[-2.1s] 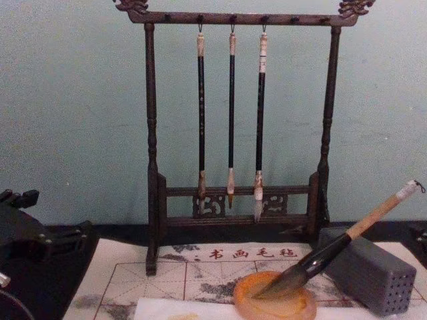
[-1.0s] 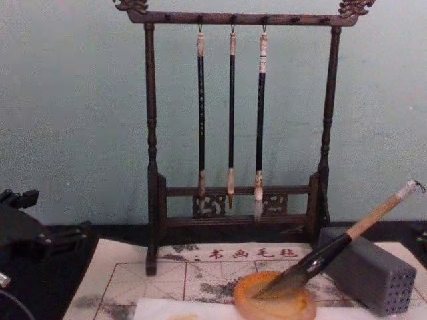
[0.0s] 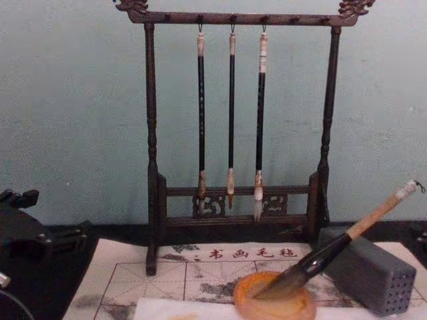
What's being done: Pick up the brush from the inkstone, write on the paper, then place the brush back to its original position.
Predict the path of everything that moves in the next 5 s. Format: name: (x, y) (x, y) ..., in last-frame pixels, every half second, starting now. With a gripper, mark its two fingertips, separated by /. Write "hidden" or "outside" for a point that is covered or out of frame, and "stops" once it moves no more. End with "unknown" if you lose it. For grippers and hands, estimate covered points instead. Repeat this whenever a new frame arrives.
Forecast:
robot's right gripper: (415, 227)/outside (415, 228)/outside (411, 219)/outside (393, 199)/outside (377, 195)/(415, 230) (363, 193)/(397, 232) (357, 188)/(388, 228) (355, 190)/(386, 231) (357, 190)/(387, 232) (359, 194)/(383, 227) (367, 204)/(377, 218)

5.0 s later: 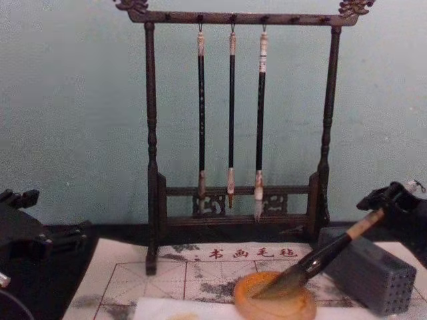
large calligraphy brush with wooden handle: (329, 247) (330, 247) (324, 214) (318, 182) (295, 174) (263, 184) (246, 195) (230, 202) (214, 208) (205, 214) (200, 218)
robot's right gripper: (367, 204)/(377, 218) (369, 207)/(375, 215) (369, 188)/(375, 196) (357, 132)/(363, 138) (312, 110)/(319, 113) (278, 129)/(285, 131) (259, 141)/(267, 142) (242, 148)/(250, 148) (224, 151)/(233, 151) (215, 158)/(224, 157) (209, 162)/(218, 160)

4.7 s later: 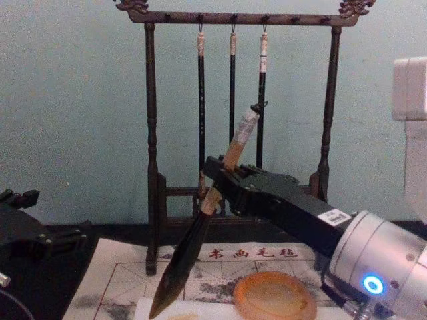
large calligraphy brush with wooden handle: (203, 217) (198, 218) (192, 225) (189, 233) (188, 243) (187, 253) (188, 250) (203, 208) (240, 161) (288, 150) (329, 160)
robot's right gripper: (212, 161)/(222, 160) (207, 162)/(216, 161) (201, 170)/(210, 168) (195, 179)/(205, 177) (195, 188)/(205, 184) (191, 197)/(201, 192) (189, 202)/(199, 197) (213, 144)/(223, 142) (257, 102)/(266, 104) (316, 89)/(324, 93) (363, 110)/(371, 115)

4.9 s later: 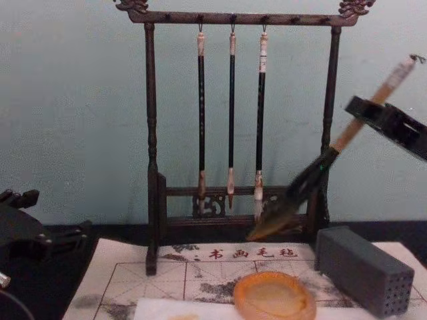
large calligraphy brush with wooden handle: (328, 155) (330, 179) (332, 202) (333, 223) (329, 233) (326, 242) (325, 246) (324, 248) stops
robot's right gripper: (358, 105)/(365, 110) (379, 143)/(386, 149) (370, 163)/(376, 170) (363, 176)/(370, 183) (363, 189)/(369, 196) (362, 201)/(367, 208) (362, 203)/(368, 211) (357, 198)/(370, 215) (351, 189)/(377, 223) (349, 186)/(379, 226) (372, 190)/(403, 228)

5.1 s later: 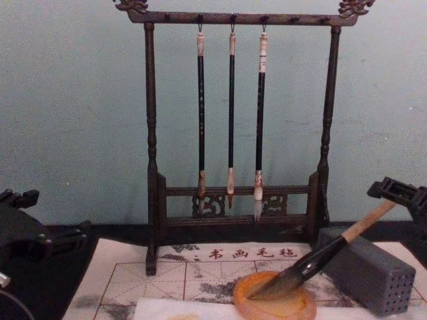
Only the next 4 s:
robot's right gripper: (376, 189)/(409, 226) (370, 206)/(418, 215) (356, 251)/(406, 233) (355, 256)/(405, 235) stops

